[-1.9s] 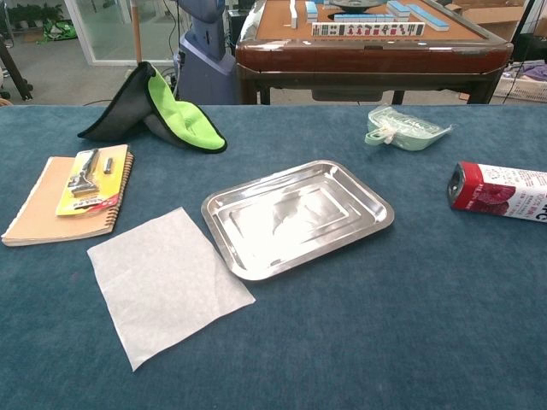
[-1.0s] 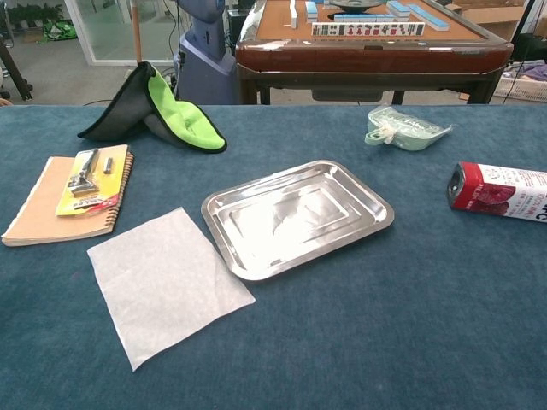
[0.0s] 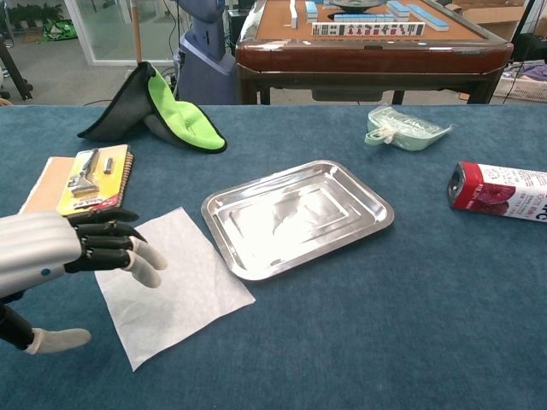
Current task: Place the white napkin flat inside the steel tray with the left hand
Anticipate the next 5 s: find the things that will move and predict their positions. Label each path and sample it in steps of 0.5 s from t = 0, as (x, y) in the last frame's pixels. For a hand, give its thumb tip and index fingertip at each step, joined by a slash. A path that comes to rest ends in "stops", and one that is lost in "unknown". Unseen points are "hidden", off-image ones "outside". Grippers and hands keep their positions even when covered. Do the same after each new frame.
white napkin: (164, 283) (164, 283) (164, 283) (164, 283) (164, 283) (164, 283) (167, 280) (174, 272) (180, 257) (176, 240) (177, 211)
left robot hand: (88, 337)/(156, 284) (110, 345)/(178, 294) (121, 352)/(189, 301) (124, 355)/(193, 301) (117, 357)/(192, 293) (118, 361)/(200, 282) (131, 355)/(211, 269) (151, 341)/(211, 270) (175, 299)/(203, 270) (178, 266)/(182, 258) (183, 208)/(177, 205)

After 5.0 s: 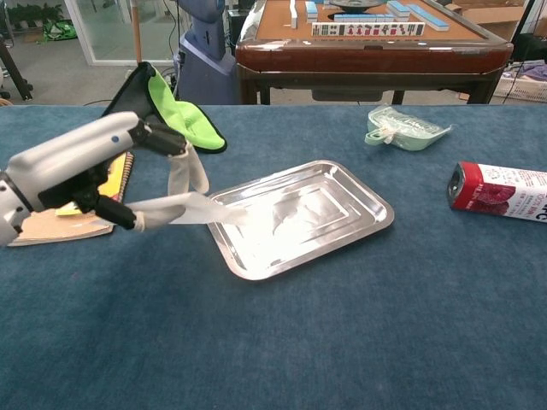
white napkin: (177, 211) (250, 154) (315, 190) (293, 212) (275, 226) (275, 222) (285, 215) stops
left robot hand: (183, 208)/(177, 205) (248, 122)/(244, 119) (313, 172)/(311, 162) (260, 194)/(271, 177) (223, 203)/(243, 176) (218, 187)/(237, 154) (227, 168)/(241, 135) (227, 168)/(247, 140) (233, 195)/(251, 184) (238, 222)/(249, 219) (235, 234)/(242, 229)

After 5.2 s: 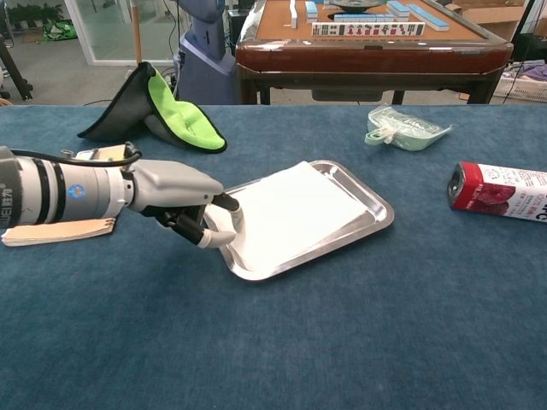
left robot hand: (233, 237)/(239, 231) (227, 237)/(232, 231) (236, 245)/(244, 242) (239, 245)/(247, 242) (260, 205)/(268, 193) (275, 202)/(281, 183) (280, 208)/(284, 187) (287, 215)/(290, 194) (271, 196)/(282, 170) (190, 160)/(212, 126) (99, 131)/(130, 89)

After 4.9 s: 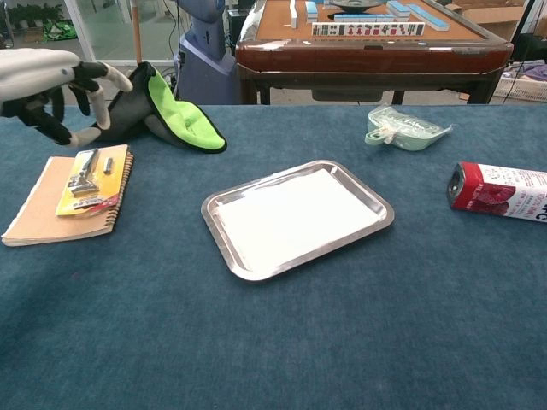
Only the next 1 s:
robot's left hand: (107, 117) outside outside

